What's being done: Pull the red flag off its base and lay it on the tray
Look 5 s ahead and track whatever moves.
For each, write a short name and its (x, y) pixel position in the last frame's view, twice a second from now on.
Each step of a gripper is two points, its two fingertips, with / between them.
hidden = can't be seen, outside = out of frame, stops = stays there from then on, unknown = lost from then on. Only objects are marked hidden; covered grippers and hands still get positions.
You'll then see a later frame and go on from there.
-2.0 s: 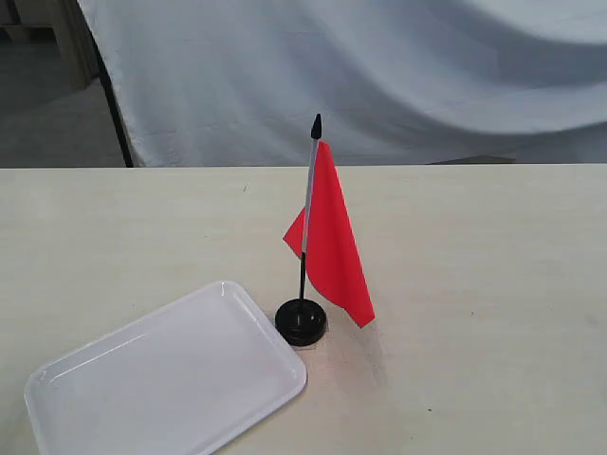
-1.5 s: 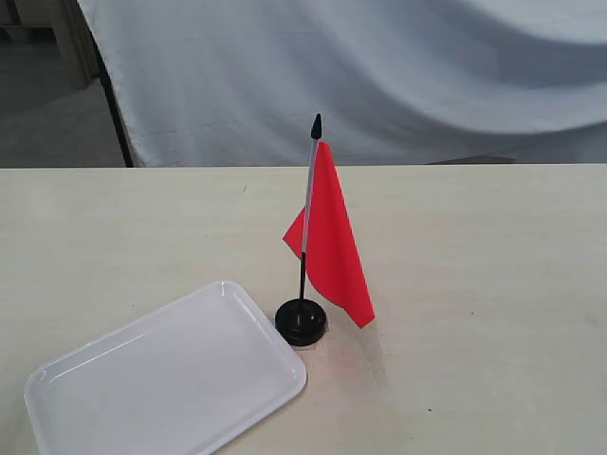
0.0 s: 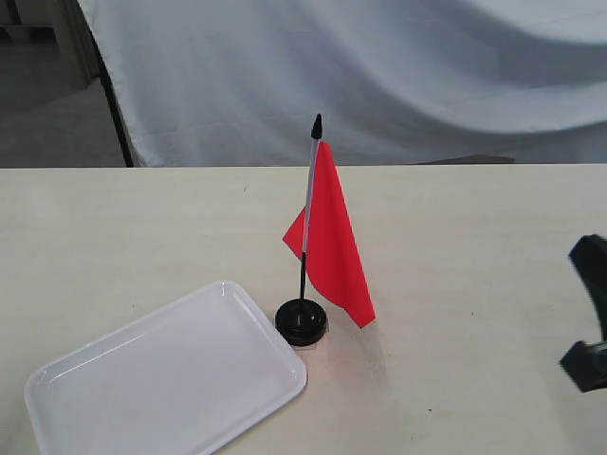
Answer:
red flag on pole: (327, 233) (327, 233) (327, 233) (327, 233) (314, 221) (266, 230) (202, 260) (138, 290) (167, 351) (175, 362) (176, 366)
robot's right gripper: (594, 238)/(594, 238) (466, 334)/(466, 334) (401, 368)/(455, 318) (354, 287)/(411, 235) (284, 251)/(344, 208) (295, 238)/(299, 235) (286, 176)/(290, 171) (204, 284)/(204, 278) (198, 329)/(195, 324) (213, 365)/(189, 304) (221, 362)/(203, 294)

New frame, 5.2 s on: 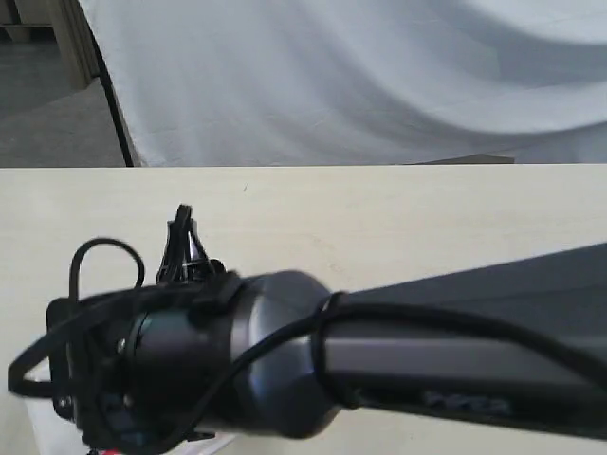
robot's right gripper: (206, 338)/(201, 282) (352, 213)/(352, 213) (602, 183)/(602, 183) outside outside outside outside outside outside stops

